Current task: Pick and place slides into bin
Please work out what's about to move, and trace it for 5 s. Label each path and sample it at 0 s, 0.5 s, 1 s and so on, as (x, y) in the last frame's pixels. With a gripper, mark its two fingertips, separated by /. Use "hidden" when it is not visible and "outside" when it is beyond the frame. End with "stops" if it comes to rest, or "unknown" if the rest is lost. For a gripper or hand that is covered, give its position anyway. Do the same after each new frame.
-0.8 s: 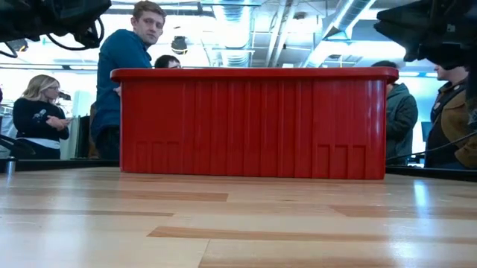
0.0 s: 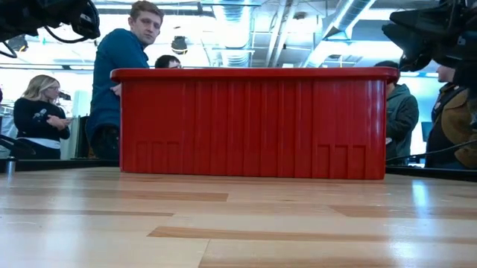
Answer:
robot's left gripper: outside outside outside (102, 11)/(101, 11) (104, 19)/(104, 19) (105, 29)/(104, 28) (106, 44)/(106, 44) (108, 52)/(108, 52) stops
robot's right gripper: (392, 16)/(383, 25) (386, 29)/(378, 37) (385, 33)/(377, 41) (384, 52)/(376, 59) stops

